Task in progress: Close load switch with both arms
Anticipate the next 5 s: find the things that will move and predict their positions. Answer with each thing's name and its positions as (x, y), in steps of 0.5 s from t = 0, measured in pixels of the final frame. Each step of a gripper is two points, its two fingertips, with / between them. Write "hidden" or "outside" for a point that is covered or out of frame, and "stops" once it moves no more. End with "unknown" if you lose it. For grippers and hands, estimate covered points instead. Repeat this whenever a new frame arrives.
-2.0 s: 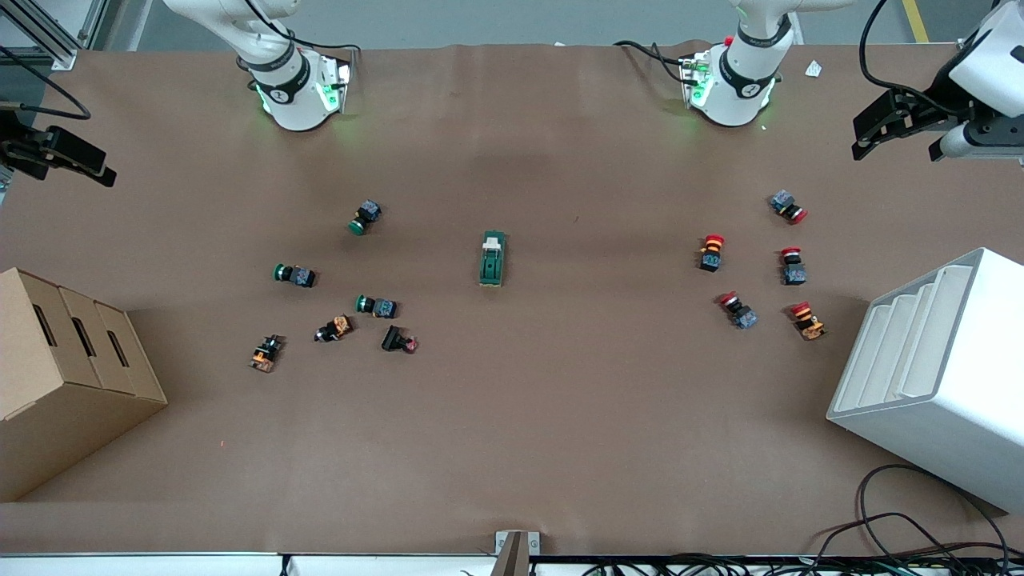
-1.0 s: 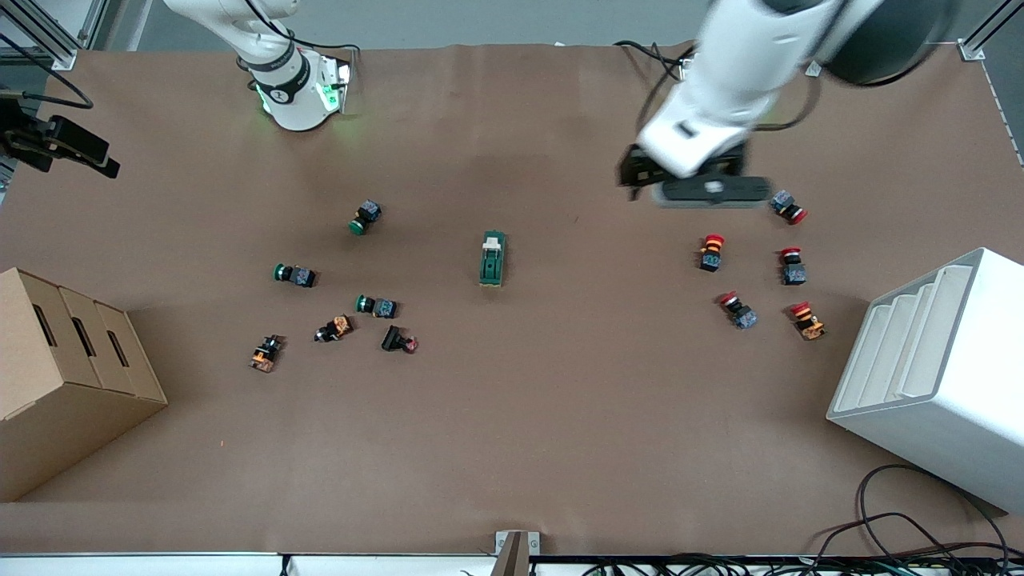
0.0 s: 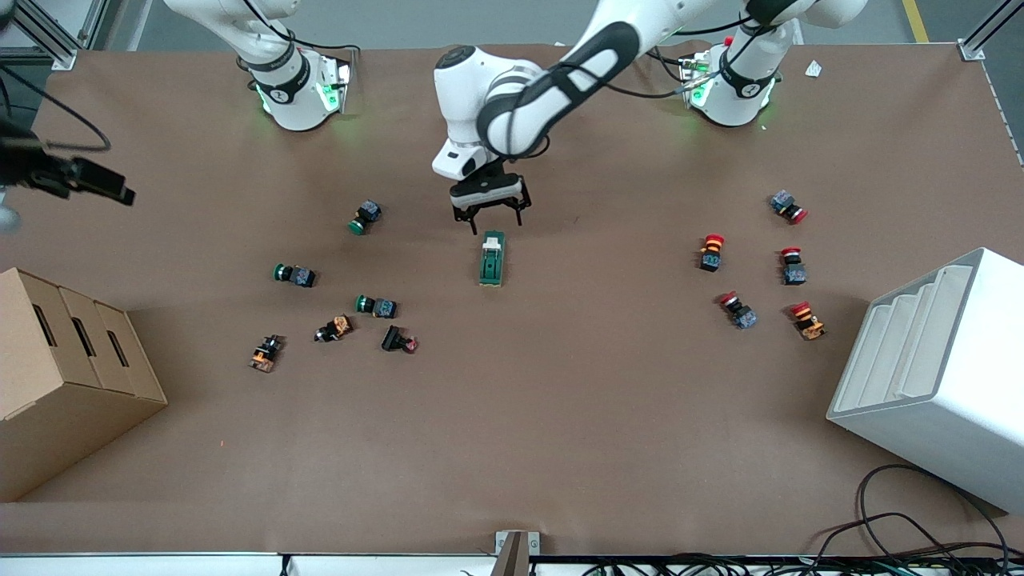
white load switch lever: (491, 243) (491, 243) (491, 243) (491, 243) (491, 243) (491, 243) (491, 243) (491, 244) (491, 249) (491, 259) (490, 267)
robot's left gripper: (477, 232)/(518, 224) (469, 238)/(508, 235) (471, 243)/(510, 245) stops
robot's right gripper: (70, 192)/(130, 198) (137, 245)/(190, 251) (270, 247)/(312, 268) (374, 250)/(406, 275) (437, 256)/(467, 280) (462, 247)/(491, 269) (483, 239)/(512, 260) (491, 239)/(518, 261) (490, 239)/(518, 262) (493, 254)/(521, 279) (494, 261)/(521, 285)

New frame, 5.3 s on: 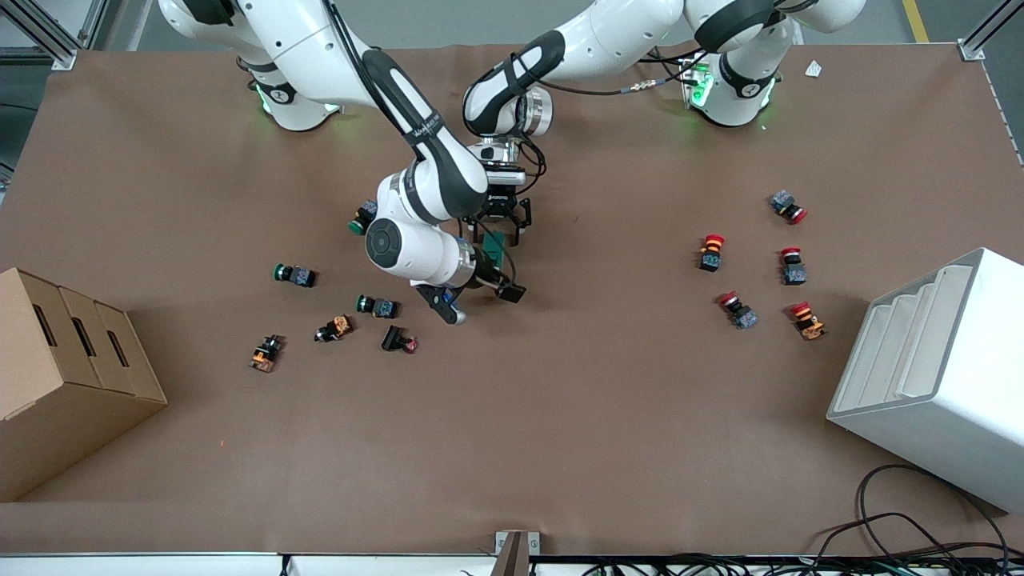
robot's left gripper: (477, 244)/(515, 246) (477, 244)/(515, 246) (477, 244)/(515, 246) (477, 244)/(515, 246) (473, 248)/(512, 242) (472, 247)/(517, 233) (557, 258)/(610, 238) (711, 264)/(772, 241) (808, 234)/(877, 223) (855, 186)/(925, 186) (864, 172)/(934, 173)
robot's right gripper: (494, 266)/(522, 290) (491, 275)/(519, 300) (480, 284)/(509, 307) (365, 302)/(405, 319) (233, 308)/(281, 313) (133, 282)/(190, 285) (95, 237)/(155, 240) (82, 214)/(145, 213) (47, 203)/(112, 205) (44, 196)/(109, 197) (58, 193)/(121, 194)

